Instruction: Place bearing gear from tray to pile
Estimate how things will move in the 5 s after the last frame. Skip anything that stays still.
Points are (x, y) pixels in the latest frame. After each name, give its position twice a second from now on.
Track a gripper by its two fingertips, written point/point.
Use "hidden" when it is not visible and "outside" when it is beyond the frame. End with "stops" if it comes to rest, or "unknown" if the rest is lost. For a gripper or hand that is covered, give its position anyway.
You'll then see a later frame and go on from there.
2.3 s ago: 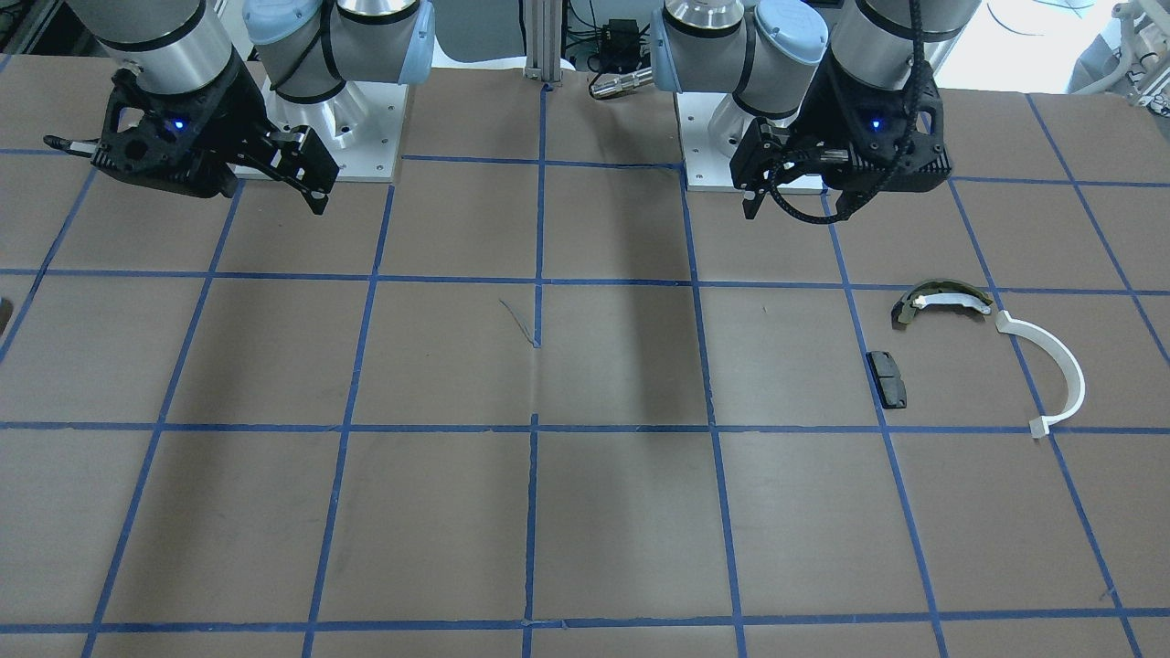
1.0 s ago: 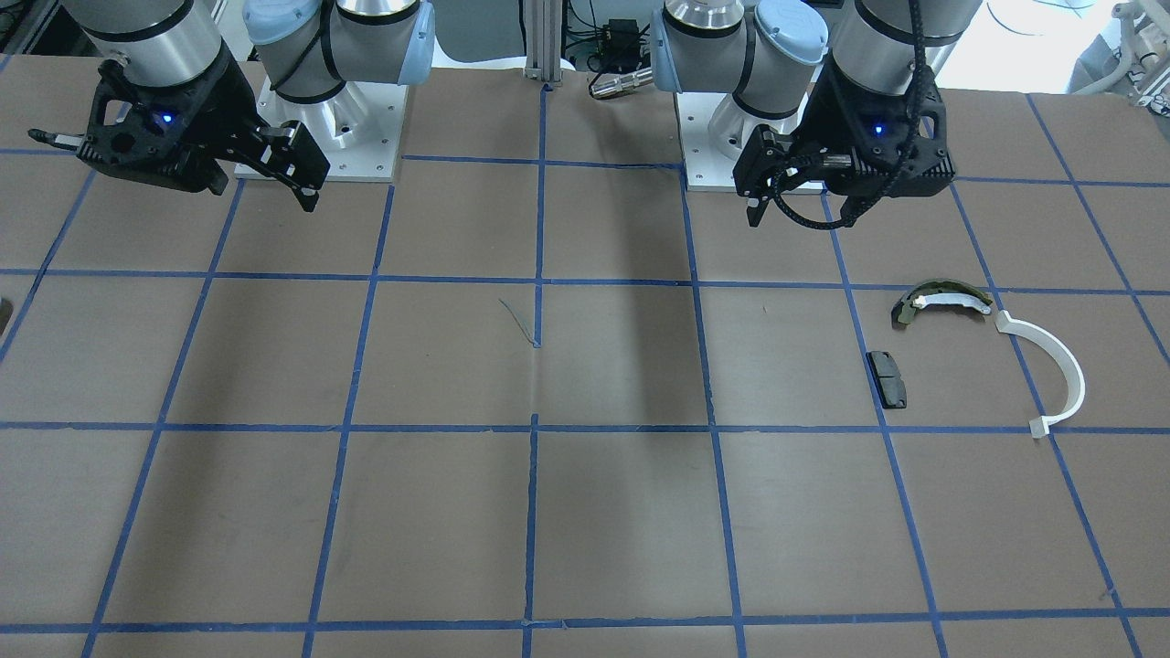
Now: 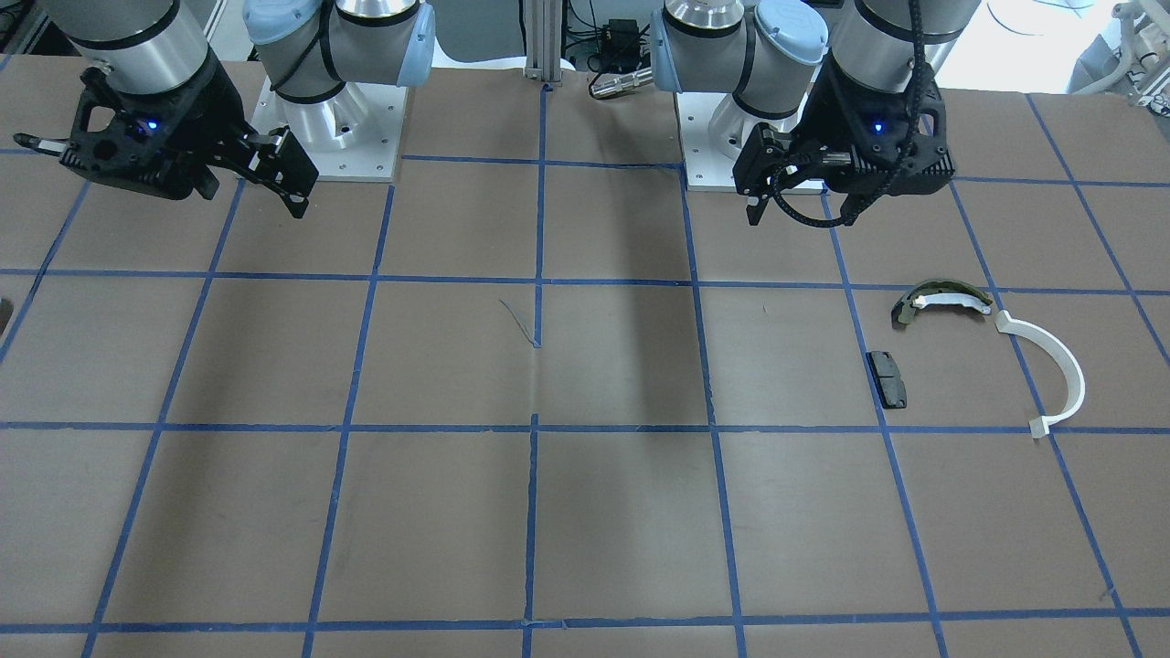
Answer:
robot's right gripper: (298, 210)/(217, 193) (218, 223)/(138, 206) (74, 234)/outside outside outside outside outside outside outside outside outside

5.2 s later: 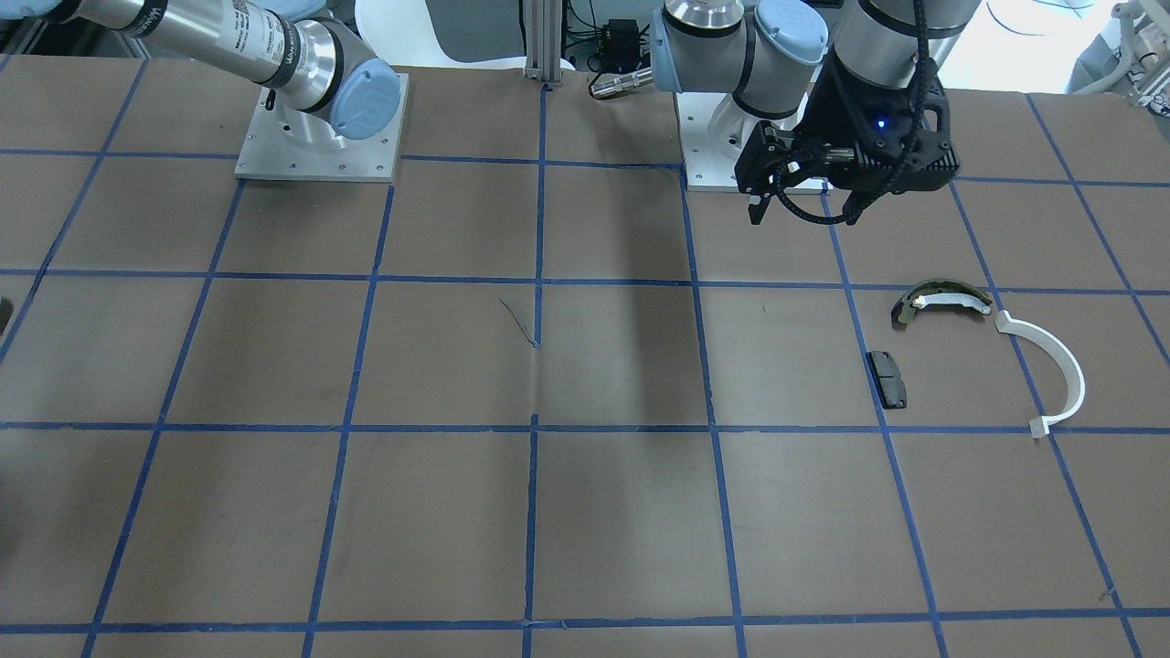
robot's left gripper: (842, 221)/(756, 220) (842, 220)/(756, 220) (842, 220)/(756, 219) (841, 224)/(755, 223) (841, 225)/(756, 225) (842, 223)/(756, 223) (822, 249)/(741, 248) (767, 326)/(701, 327) (692, 343)/(631, 345) (647, 362)/(588, 364) (635, 373)/(589, 375)
robot's right gripper: outside outside (109, 436)/(97, 436) (398, 400)/(386, 399) (546, 369)/(536, 369) (589, 356)/(580, 357) (607, 352)/(572, 355) (528, 394)/(462, 393) (330, 400)/(257, 406) (171, 388)/(92, 418) (51, 356)/outside

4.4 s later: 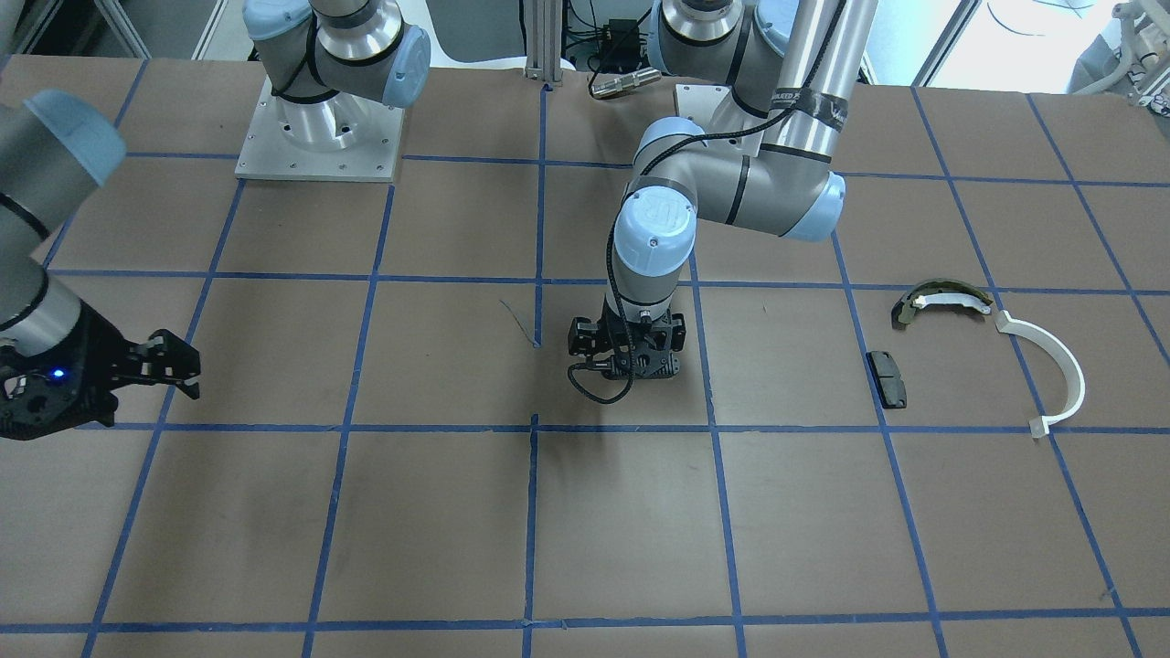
robot's left gripper: (651, 359)/(591, 361) (641, 372)/(585, 373) (621, 377)/(601, 377) (654, 396)/(633, 397) (782, 406)/(760, 407) (911, 399)/(890, 399) (953, 400)/(932, 400) (958, 393)/(930, 391) (973, 386)/(910, 384) (899, 332)/(825, 343) (809, 279)/(722, 286)
robot's right gripper: (198, 392)/(119, 417) (70, 364)/outside (1, 332)/outside outside outside outside outside outside outside outside (25, 349)/(15, 368)

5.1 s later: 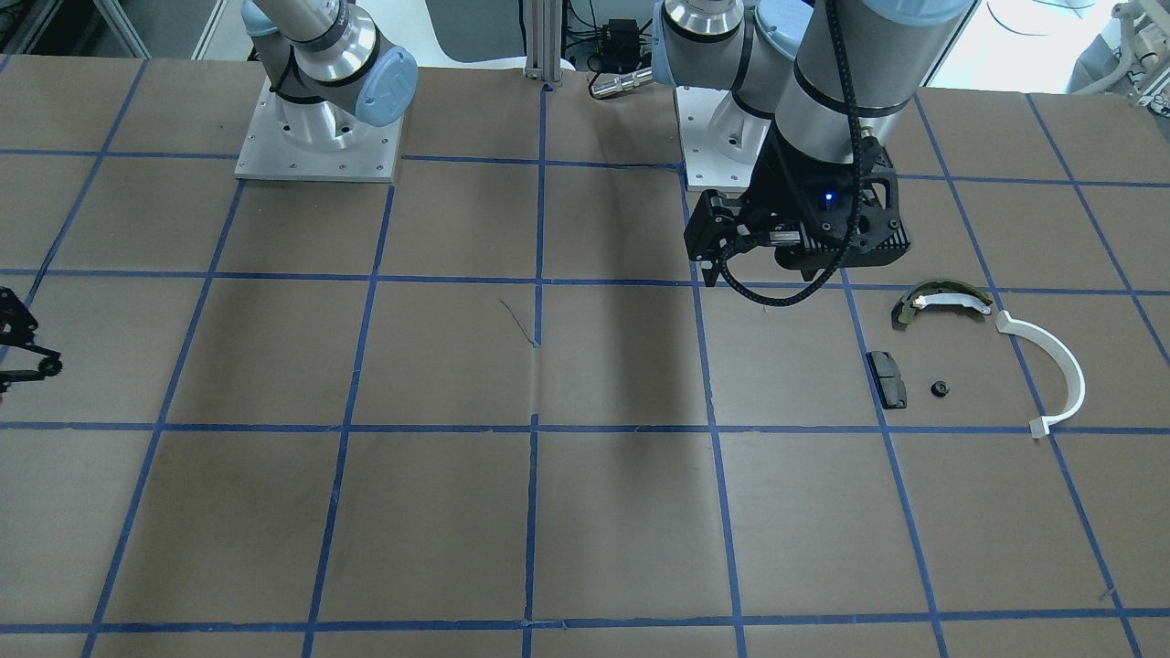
robot's left gripper: (802, 276)/(714, 281) (792, 272)/(703, 274) (794, 269)/(706, 265) (792, 261)/(705, 256) (791, 274)/(705, 270) (777, 324)/(702, 322) (750, 362)/(686, 362) (664, 363)/(602, 369) (604, 348)/(543, 352) (605, 353)/(545, 353) (603, 358)/(555, 358)
robot's right gripper: (51, 355)/(40, 374) (234, 379)/(223, 398) (424, 364)/(411, 381) (529, 348)/(516, 363) (585, 328)/(573, 342) (602, 324)/(573, 355) (534, 343)/(478, 382) (389, 325)/(312, 347) (310, 270)/(223, 266) (288, 228)/(198, 217) (289, 239)/(203, 226)

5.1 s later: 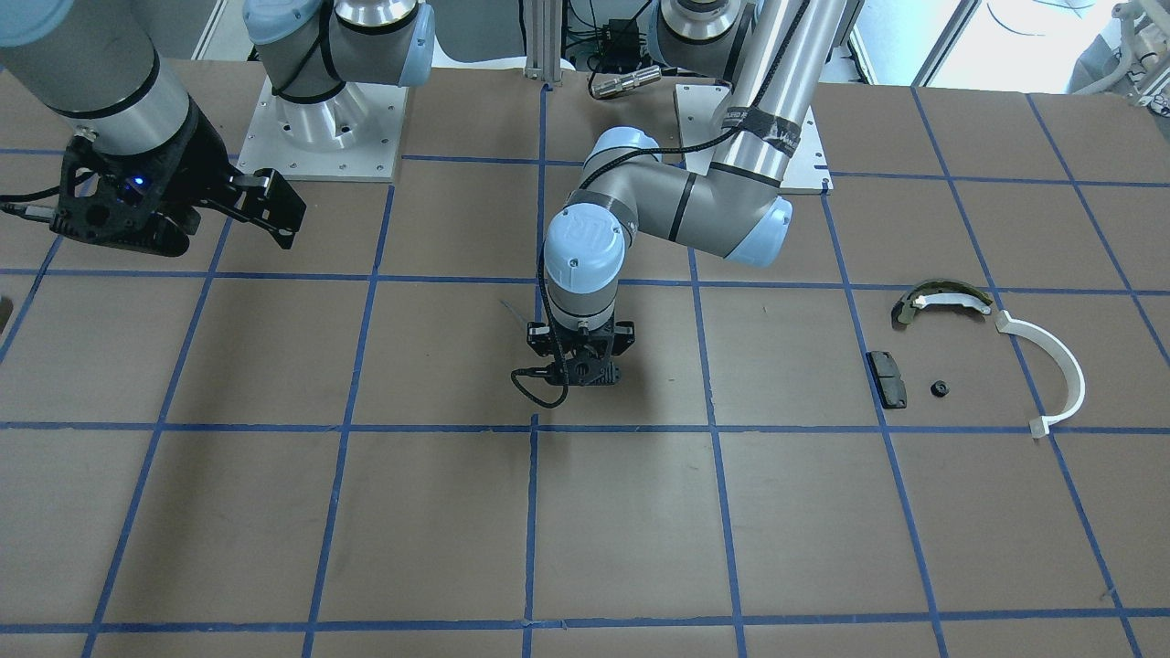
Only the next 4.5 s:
robot's left gripper: (599, 359)/(560, 359) (589, 363)/(572, 363) (682, 392)/(664, 394) (885, 404)/(867, 406) (979, 395)/(962, 395) (983, 393)/(959, 392) (1008, 389)/(945, 387) (967, 358)/(895, 362) (863, 302)/(777, 296) (815, 252)/(726, 244)
robot's right gripper: (287, 239)/(200, 225) (289, 220)/(201, 204) (311, 211)/(227, 196) (319, 200)/(235, 186) (328, 200)/(244, 188) (314, 203)/(231, 188) stops

